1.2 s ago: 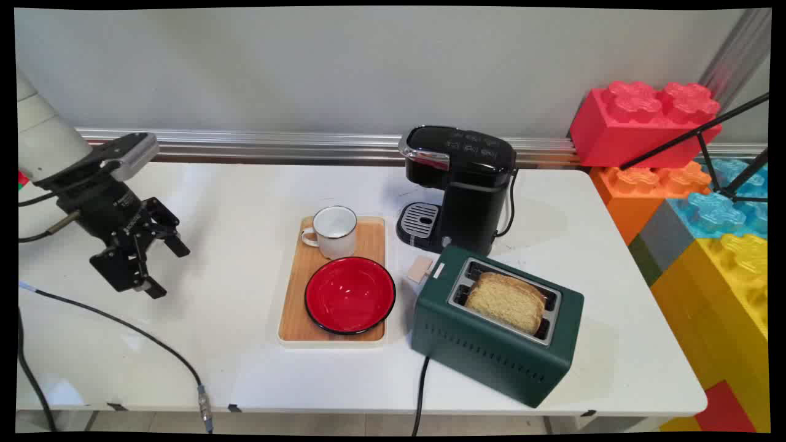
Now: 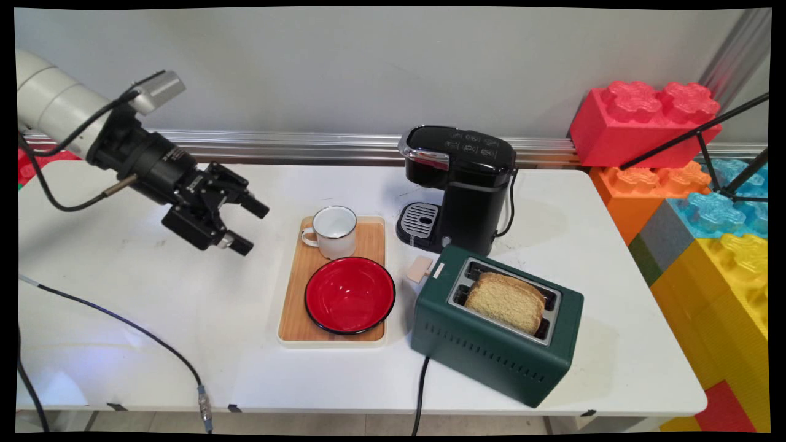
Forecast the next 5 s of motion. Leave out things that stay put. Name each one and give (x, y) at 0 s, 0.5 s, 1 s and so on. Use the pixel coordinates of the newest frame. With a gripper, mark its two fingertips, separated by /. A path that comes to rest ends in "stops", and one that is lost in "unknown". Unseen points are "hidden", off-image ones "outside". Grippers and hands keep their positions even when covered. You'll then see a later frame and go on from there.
black robot gripper: (265, 214)/(249, 248) (280, 208)/(264, 241) (289, 219)/(278, 238) (302, 227)/(298, 232) (337, 222)/(334, 227) (373, 229)/(370, 234) (399, 244)/(396, 249) (412, 255)/(408, 260) (419, 259)/(415, 264) (424, 263)/(420, 268) (425, 270)/(422, 274)

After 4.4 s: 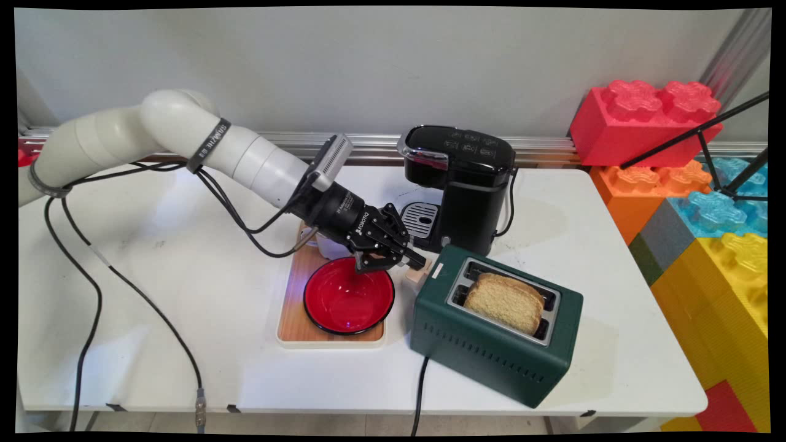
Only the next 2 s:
slice of bread: (505, 303) (503, 308) (501, 313) (500, 318) (499, 320)
beige toaster lever: (419, 269) (418, 276) (417, 282) (416, 289) (416, 291)
black robot gripper: (424, 262)/(420, 266) (425, 268)/(421, 273) (426, 275)/(423, 280) (427, 281)/(424, 286) (427, 283)/(424, 288)

